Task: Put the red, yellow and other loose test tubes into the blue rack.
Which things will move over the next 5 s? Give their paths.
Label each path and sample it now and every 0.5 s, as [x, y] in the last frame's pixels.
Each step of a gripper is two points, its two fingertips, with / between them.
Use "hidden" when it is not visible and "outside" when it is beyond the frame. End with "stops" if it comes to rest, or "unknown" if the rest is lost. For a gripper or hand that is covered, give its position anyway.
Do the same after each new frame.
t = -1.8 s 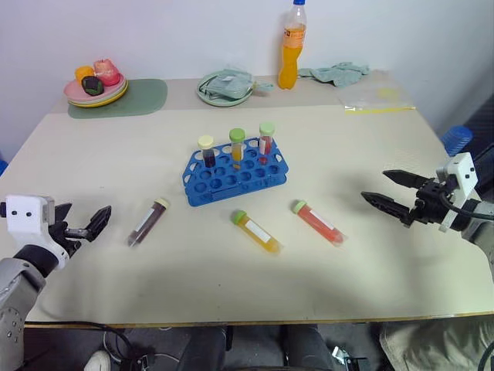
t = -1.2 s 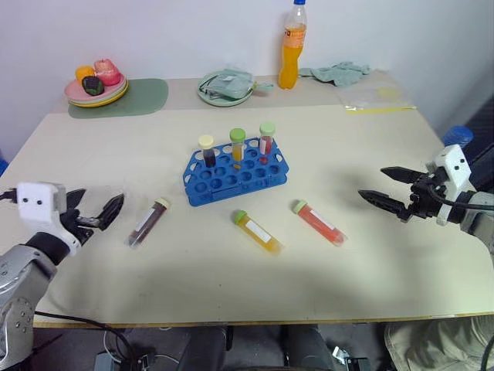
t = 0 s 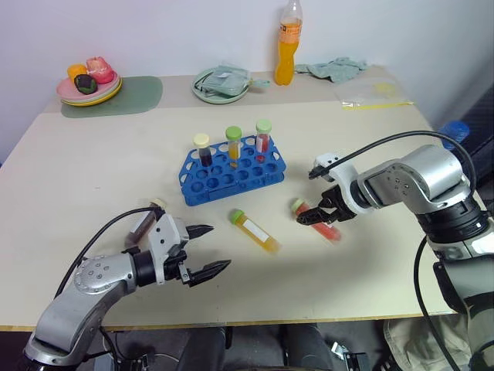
red test tube with green cap: [317, 220] [293, 184] [271, 132] [267, 144] [265, 144] [265, 151] [262, 158] stops
yellow test tube with green cap: [255, 231] [254, 231] [252, 230] [251, 230] [249, 230] [249, 230] [247, 230] [247, 230] [247, 230] [246, 230] [228, 175]
dark test tube with cream cap: [145, 223] [145, 223] hidden hidden hidden hidden hidden hidden [134, 226] [134, 226] hidden
left gripper: [215, 227]/[232, 260] [216, 223]/[235, 255] [202, 194]/[225, 216] [201, 196]/[224, 216] [200, 195]/[224, 216] [195, 197]/[218, 218] [183, 203]/[205, 227] [184, 216]/[203, 243] [184, 227]/[201, 256] [184, 228]/[202, 257] [177, 212]/[198, 236]
right gripper: [296, 220]/[304, 213] [283, 183]/[295, 173] [264, 125]/[280, 122] [261, 137]/[275, 134] [258, 138]/[274, 134] [272, 151]/[295, 140] [283, 188]/[307, 168] [257, 213]/[271, 200] [235, 233]/[241, 225] [241, 234]/[249, 223] [222, 179]/[235, 169]

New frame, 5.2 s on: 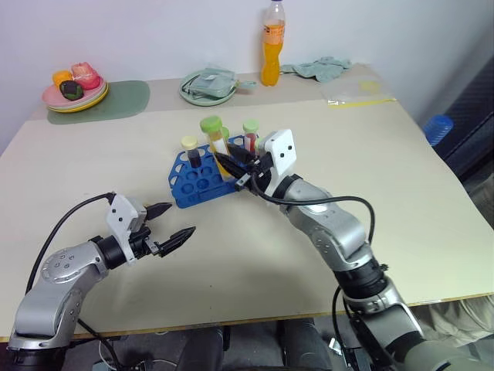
yellow test tube with green cap: [219, 149] [224, 148] [227, 157] [229, 165] [232, 166] [232, 166] [232, 166] [236, 166] stops
dark test tube with cream cap: hidden hidden hidden hidden hidden hidden [134, 226] [115, 170] [188, 150] [204, 157] [211, 161]
left gripper: [173, 204]/[196, 226] [168, 202]/[192, 223] [170, 200]/[194, 221] [171, 199]/[196, 220] [165, 202]/[187, 220] [151, 211]/[166, 224] [137, 221]/[145, 228] [116, 169]/[125, 174] [179, 147]/[197, 154] [195, 154]/[212, 159] [202, 158]/[220, 163]
right gripper: [214, 153]/[228, 144] [218, 150]/[232, 144] [215, 154]/[235, 143] [212, 157]/[238, 142] [215, 167]/[240, 144] [228, 197]/[246, 165] [241, 226]/[251, 186] [239, 232]/[249, 191] [239, 223]/[253, 187] stops

